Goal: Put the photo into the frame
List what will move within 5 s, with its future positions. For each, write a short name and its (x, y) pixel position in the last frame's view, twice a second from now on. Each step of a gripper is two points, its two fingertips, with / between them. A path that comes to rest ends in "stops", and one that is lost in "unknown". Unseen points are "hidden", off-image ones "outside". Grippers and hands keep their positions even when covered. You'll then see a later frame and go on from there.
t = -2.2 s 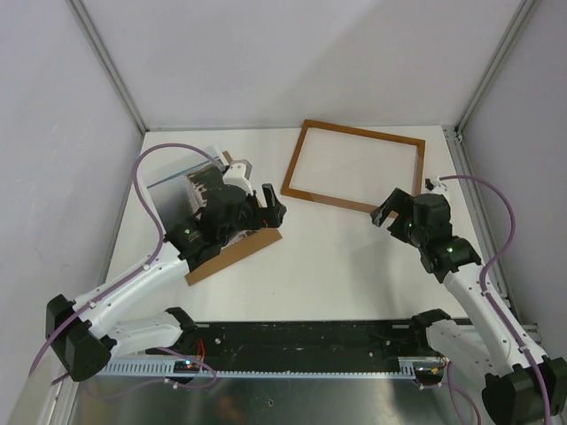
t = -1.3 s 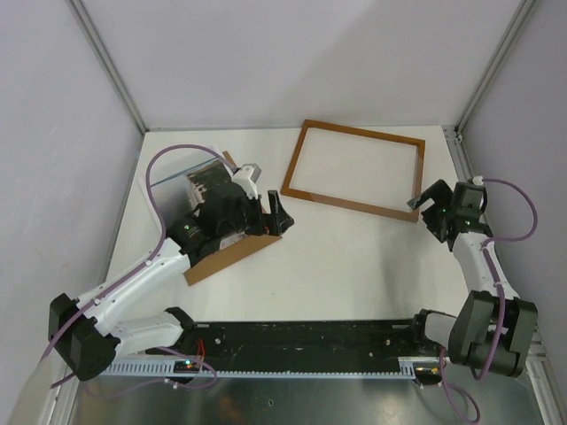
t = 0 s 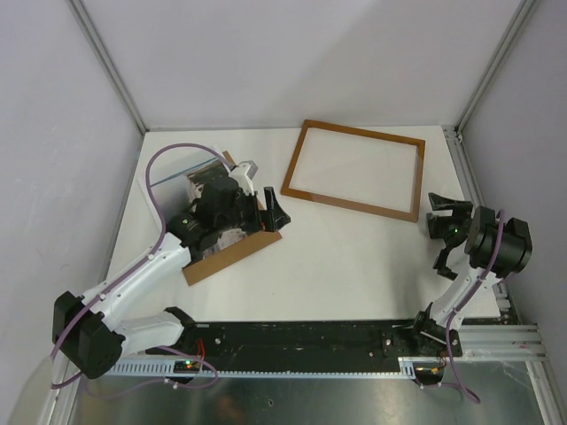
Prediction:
clear plastic pane: (352, 219) (352, 217) (352, 216) (353, 174) (348, 148) (341, 149) (338, 150) (337, 149) (334, 152) stops
robot's left gripper: (263, 217)/(288, 218) (263, 218)/(288, 218) (263, 218)/(288, 218) (254, 170)/(279, 168) (258, 124)/(278, 127) (271, 133)/(281, 144) (275, 140)/(280, 152) (283, 149)/(284, 158) (287, 154)/(288, 157) stops
robot's right gripper: (432, 193)/(430, 212) (429, 192)/(426, 205) (429, 194)/(429, 194) (443, 155)/(443, 155) (426, 131)/(426, 131) (395, 137)/(395, 137) (387, 127)/(387, 127) (385, 115)/(385, 115) (382, 115)/(382, 115) stops

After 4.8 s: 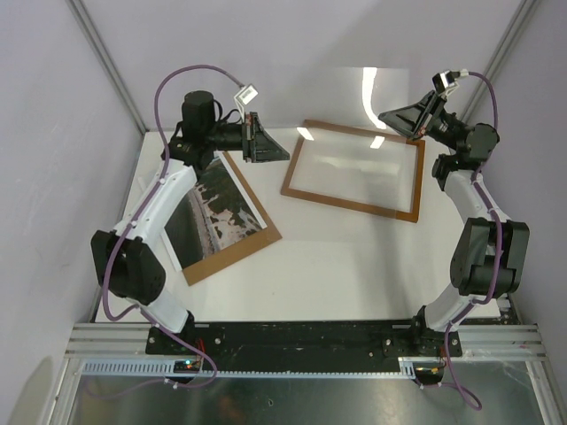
wooden picture frame: (354, 170) (354, 170) (354, 170) (354, 170) (354, 170) (354, 170) (354, 175) (359, 190) (373, 211) (373, 217) (365, 211)
clear plastic pane: (333, 152) (331, 154) (322, 153) (266, 155) (222, 160) (208, 164) (207, 166) (206, 166) stops
robot's left gripper: (290, 156)/(290, 156) (291, 156)/(291, 157) (289, 154)/(289, 154) (242, 140)/(242, 140) (191, 123)/(191, 123) (186, 129)/(186, 129) (186, 130)/(186, 130) (184, 132)/(184, 132) (184, 133)/(184, 133) stops
robot's right gripper: (379, 115)/(379, 115) (376, 116)/(376, 116) (378, 118)/(378, 124) (371, 137)/(389, 147) (326, 197)/(349, 189) (324, 207)/(345, 196) (323, 212)/(343, 201) (319, 221)/(335, 216) (316, 218)/(333, 216) (323, 235)/(341, 232) (328, 243)/(332, 243)

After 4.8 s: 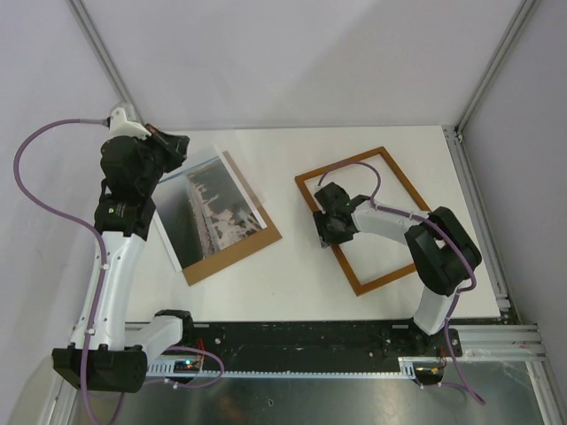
wooden picture frame: (372, 218) (349, 196) (325, 174) (307, 166) (304, 176) (311, 182) (328, 185) (337, 199) (356, 205) (331, 179) (305, 191)
clear plastic pane: (204, 167) (199, 166) (194, 165) (191, 165) (191, 165) (191, 165) (192, 165) (194, 165) (193, 161) (183, 149) (174, 141)
robot's left gripper: (186, 137)/(186, 137) (182, 137)/(182, 137) (174, 138)/(174, 138) (174, 138)/(174, 138) (175, 138)/(175, 138) (176, 138)/(176, 138) (177, 138)/(177, 138) (179, 139)/(179, 139) (178, 135)/(178, 135) (167, 120)/(167, 120) (158, 112)/(158, 112)
robot's right gripper: (324, 245)/(336, 242) (317, 224)/(321, 224) (296, 156)/(299, 158) (297, 138)/(298, 142) (308, 155)/(308, 158) (317, 160)/(316, 164) (334, 154)/(332, 166) (353, 180)/(359, 189) (383, 198)/(387, 201) (369, 175)/(371, 179) (337, 181)/(339, 184)

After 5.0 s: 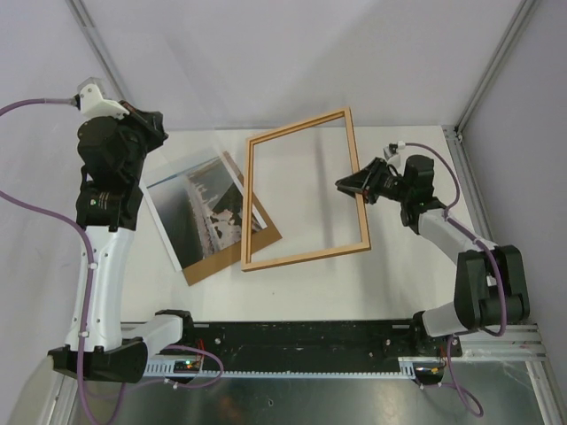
wooden picture frame: (303, 192) (304, 215) (309, 224) stops
clear plastic pane: (174, 140) (180, 144) (204, 155) (256, 181) (288, 207) (297, 214) (302, 218) (306, 222) stops
robot's left gripper: (158, 113)/(158, 113) (162, 115)/(162, 115) (188, 127)/(188, 127) (241, 156)/(241, 156) (264, 180)/(264, 180) (275, 185)/(275, 185) (279, 193)/(279, 193) (282, 197)/(282, 197) stops
robot's right gripper: (337, 182)/(338, 186) (335, 207)/(337, 211) (348, 222)/(359, 233) (367, 224)/(383, 235) (384, 221)/(387, 223) (377, 223)/(379, 224) (374, 228)/(375, 229) (372, 228)/(373, 229) stops

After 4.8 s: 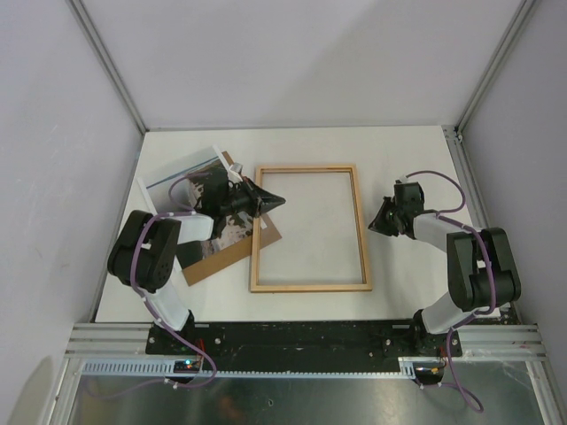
robot's left gripper: (285, 200)/(285, 200) (284, 199)/(284, 199) (284, 196)/(284, 196) (285, 188)/(285, 188) (285, 190)/(285, 190) (286, 189)/(286, 189) (286, 187)/(286, 187) (286, 189)/(286, 189) (285, 192)/(285, 192) stops

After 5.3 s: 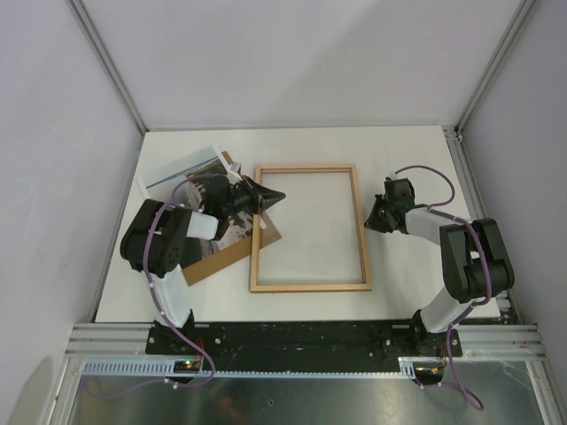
robot's left gripper: (285, 195)/(285, 195) (284, 196)/(284, 196) (284, 198)/(284, 198) (284, 198)/(284, 198) (284, 198)/(284, 198) (283, 200)/(283, 200) (283, 203)/(283, 203) (282, 206)/(282, 206) (282, 207)/(282, 207) stops

